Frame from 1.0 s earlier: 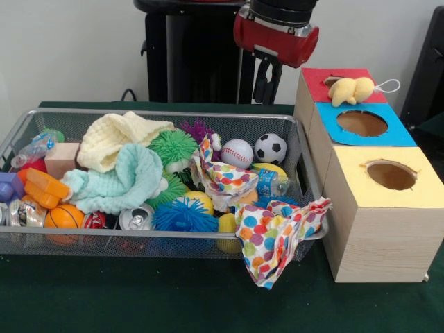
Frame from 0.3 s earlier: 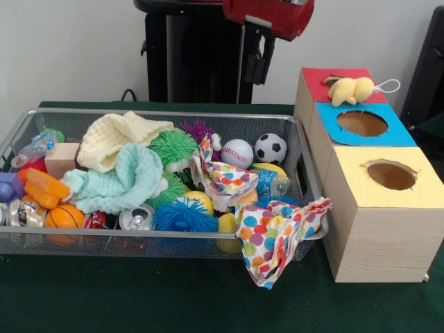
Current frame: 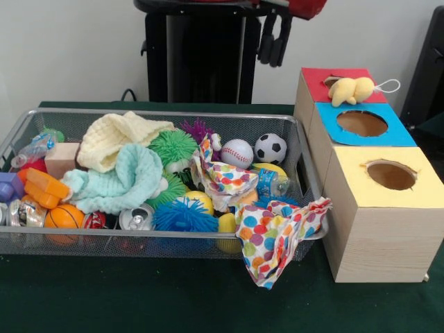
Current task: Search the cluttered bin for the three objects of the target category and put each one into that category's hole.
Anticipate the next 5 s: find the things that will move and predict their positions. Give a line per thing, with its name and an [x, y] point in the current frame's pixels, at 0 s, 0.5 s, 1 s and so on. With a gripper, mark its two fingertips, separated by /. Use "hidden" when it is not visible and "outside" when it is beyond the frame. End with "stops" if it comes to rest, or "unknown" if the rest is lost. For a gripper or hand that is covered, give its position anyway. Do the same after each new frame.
gripper: [264, 61]/[264, 61] [301, 54]/[301, 54] [329, 66]/[329, 66] [338, 87]/[338, 87] [354, 109]/[354, 109] [378, 117]/[378, 117] [390, 110]/[390, 110] [383, 104]/[383, 104] [376, 106]/[376, 106] [358, 110]/[358, 110] [340, 111]/[340, 111]

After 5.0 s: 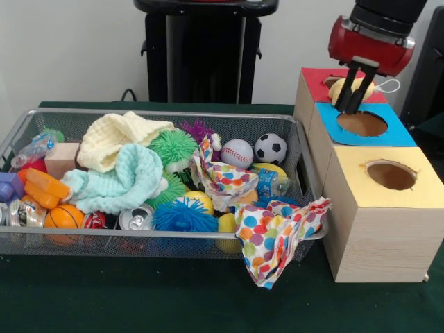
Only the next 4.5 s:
yellow plush toy: [351, 91] [351, 91] [351, 91] [350, 90] [347, 88] [339, 82] [336, 82] [337, 83] hidden hidden
gripper: [341, 111]/[341, 111] [319, 103]/[319, 103] [325, 99]/[325, 99] [351, 102]/[351, 102] [357, 100]/[357, 100] [350, 94]/[350, 94] [348, 88]/[348, 88] [358, 85]/[358, 85] [365, 76]/[365, 76] [384, 75]/[384, 75]

